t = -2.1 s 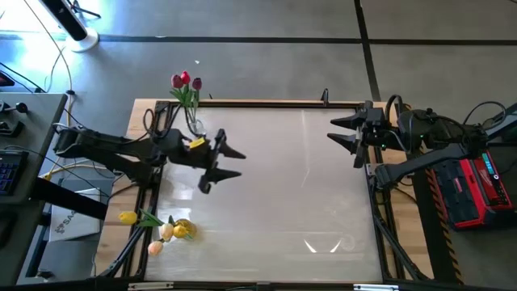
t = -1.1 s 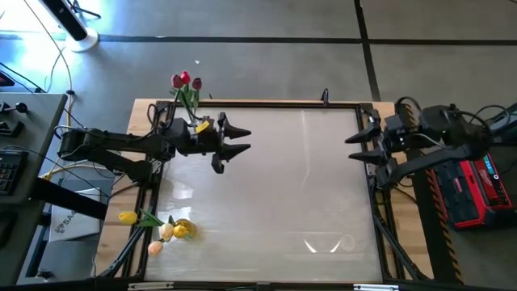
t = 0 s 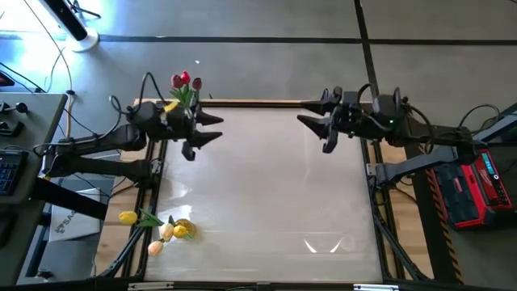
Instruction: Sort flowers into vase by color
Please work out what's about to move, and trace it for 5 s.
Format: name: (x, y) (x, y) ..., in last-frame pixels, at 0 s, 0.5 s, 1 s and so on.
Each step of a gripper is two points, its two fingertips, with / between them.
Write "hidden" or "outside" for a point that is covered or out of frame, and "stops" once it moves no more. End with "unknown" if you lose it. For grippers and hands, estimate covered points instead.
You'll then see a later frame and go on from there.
robot's left gripper: (225, 122)/(224, 133) (219, 121)/(217, 132) (219, 131)/(217, 142) (215, 130)/(213, 141) (215, 140)/(214, 147) (215, 148)/(215, 149) (216, 156)/(216, 156) (213, 155)/(213, 155) (212, 152)/(212, 152) (206, 147)/(206, 147) (201, 145)/(201, 145)
robot's right gripper: (298, 116)/(300, 105) (288, 115)/(292, 106) (286, 123)/(291, 113) (301, 118)/(307, 109) (301, 130)/(304, 124) (311, 136)/(311, 136) (320, 141)/(320, 141) (324, 150)/(324, 150) (324, 152)/(324, 152) (331, 149)/(331, 149) (330, 151)/(330, 151)

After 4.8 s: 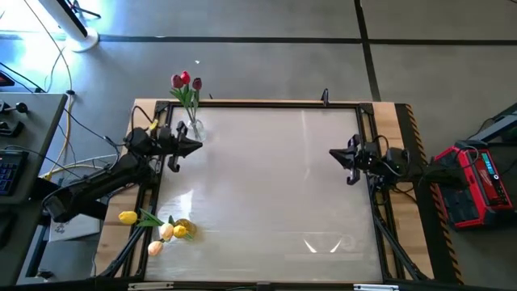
robot's left gripper: (203, 145)/(203, 145) (199, 148)/(199, 148) (202, 155)/(202, 155) (201, 156)/(201, 156) (203, 166)/(203, 166) (200, 168)/(200, 168) (202, 172)/(202, 172) stops
robot's right gripper: (330, 151)/(330, 151) (330, 151)/(330, 151) (330, 150)/(330, 150) (329, 151)/(329, 151) (329, 152)/(329, 152) (329, 155)/(329, 155) (326, 160)/(326, 160) stops

